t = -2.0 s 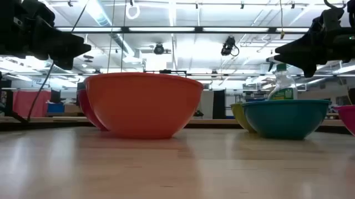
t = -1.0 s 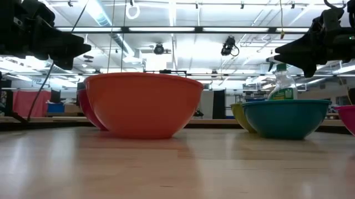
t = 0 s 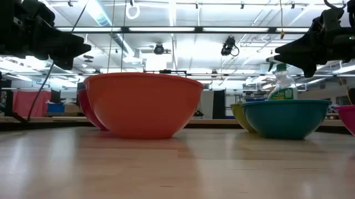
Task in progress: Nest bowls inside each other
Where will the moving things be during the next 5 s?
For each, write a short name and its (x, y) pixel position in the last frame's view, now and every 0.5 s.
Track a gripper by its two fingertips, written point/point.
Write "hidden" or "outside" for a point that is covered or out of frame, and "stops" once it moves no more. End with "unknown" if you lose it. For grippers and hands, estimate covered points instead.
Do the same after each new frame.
orange bowl: (144, 105) (144, 105) (144, 105) (144, 105) (144, 105) (144, 105) (145, 104) (163, 105) (160, 106) (142, 64) (128, 34)
robot's left gripper: (89, 48)/(83, 42) (89, 48)/(83, 41) (91, 32)/(85, 23) (92, 10)/outside (112, 28)/(110, 22) (109, 42)/(109, 37) (109, 43)/(109, 38) (109, 44)/(109, 38) (111, 39)/(111, 33) (112, 21)/(111, 14) outside
robot's right gripper: (274, 52)/(274, 59) (274, 52)/(274, 58) (277, 25)/(276, 33) (273, 10)/(270, 19) (216, 47)/(218, 51) (186, 78)/(192, 82) (180, 103)/(185, 103) (182, 107)/(183, 107) (170, 95)/(171, 95) (157, 63)/(158, 63) (144, 40)/(145, 41)

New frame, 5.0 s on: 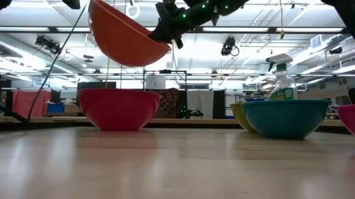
orange bowl: (128, 34) (121, 70) (116, 98) hidden hidden hidden hidden hidden hidden hidden hidden
yellow bowl: (260, 117) (260, 117) (260, 117) (260, 117) (260, 117) (260, 117) (260, 117) (260, 117) (246, 106) (210, 77) (161, 65)
robot's left gripper: outside outside outside (101, 0)/outside (102, 20)/(97, 11) (103, 34)/(99, 26) (104, 31)/(101, 22) (108, 35)/(107, 29) (108, 35)/(107, 29) (109, 34)/(107, 28) (107, 30)/(105, 24)
robot's right gripper: (144, 40)/(145, 41) (134, 69)/(134, 70) (139, 92)/(140, 92) (142, 78)/(148, 79) (168, 81)/(172, 80) (192, 78)/(195, 77) (243, 92)/(246, 92) (249, 114)/(252, 110) (249, 111)/(250, 111) (203, 70)/(203, 70) (151, 55)/(151, 55)

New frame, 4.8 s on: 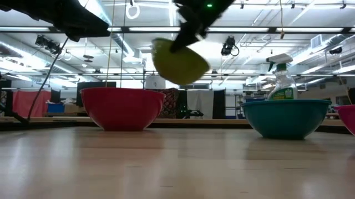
yellow bowl: (180, 62) (133, 69) hidden hidden hidden hidden hidden hidden hidden hidden hidden
teal bowl: (286, 119) (286, 119) (286, 119) (286, 119) (286, 119) (286, 119) (284, 119) (277, 116) (269, 112) (275, 115) (274, 119)
robot's left gripper: (109, 33)/(107, 27) (103, 25)/(100, 18) (102, 29)/(100, 22) (102, 30)/(99, 23) stops
robot's right gripper: (171, 52)/(171, 52) (125, 62)/(126, 62) (120, 87)/(122, 86) (135, 60)/(138, 60) (210, 79)/(206, 78) (264, 85)/(258, 83) (269, 110)/(265, 106) (265, 112)/(264, 111) (262, 111)/(262, 110) (263, 108)/(262, 106) (261, 105)/(259, 102)

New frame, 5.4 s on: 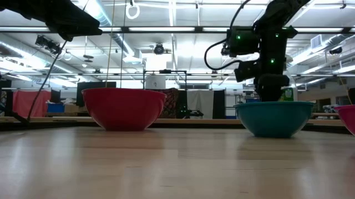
teal bowl: (274, 119) (222, 97) (170, 74) (139, 61) hidden hidden hidden hidden hidden hidden hidden
small pink bowl: (354, 121) (354, 121) (354, 121) (354, 121) (354, 121) (354, 121) (354, 121) (354, 121) (354, 120) (325, 108) (176, 69)
robot's left gripper: (101, 32)/(99, 25) (101, 32)/(99, 25) (103, 30)/(102, 23) (104, 29)/(102, 23) (103, 33)/(100, 26) (105, 33)/(102, 28) (107, 42)/(105, 37) (108, 41)/(106, 35) (108, 41)/(106, 36) (108, 40)/(106, 35) (109, 36)/(107, 31)
robot's right gripper: (265, 118)/(264, 117) (244, 109)/(244, 110) (184, 62)/(185, 62) (140, 62)/(141, 63) (137, 95)/(139, 95) (147, 60)/(154, 62) (204, 76)/(202, 77) (322, 81)/(302, 86) outside/(337, 118) (346, 123)/(344, 123) (181, 74)/(181, 74)

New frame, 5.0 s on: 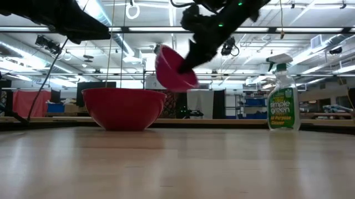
small pink bowl: (176, 69) (149, 46) (125, 90) hidden hidden hidden hidden hidden hidden hidden hidden
robot's left gripper: (109, 36)/(107, 31) (112, 27)/(111, 19) (112, 30)/(111, 24) (111, 29)/(110, 23) (104, 37)/(102, 33) (95, 39)/(92, 33) (87, 35)/(79, 27) (87, 30)/(78, 20) stops
robot's right gripper: (181, 74)/(181, 74) (155, 51)/(155, 52) (133, 92)/(134, 92) (138, 86)/(144, 87) (160, 75)/(164, 76) (204, 52)/(206, 57) (250, 54)/(250, 61) (259, 42)/(259, 51) (268, 19)/(262, 32) (274, 36)/(270, 47) (274, 36)/(269, 47)

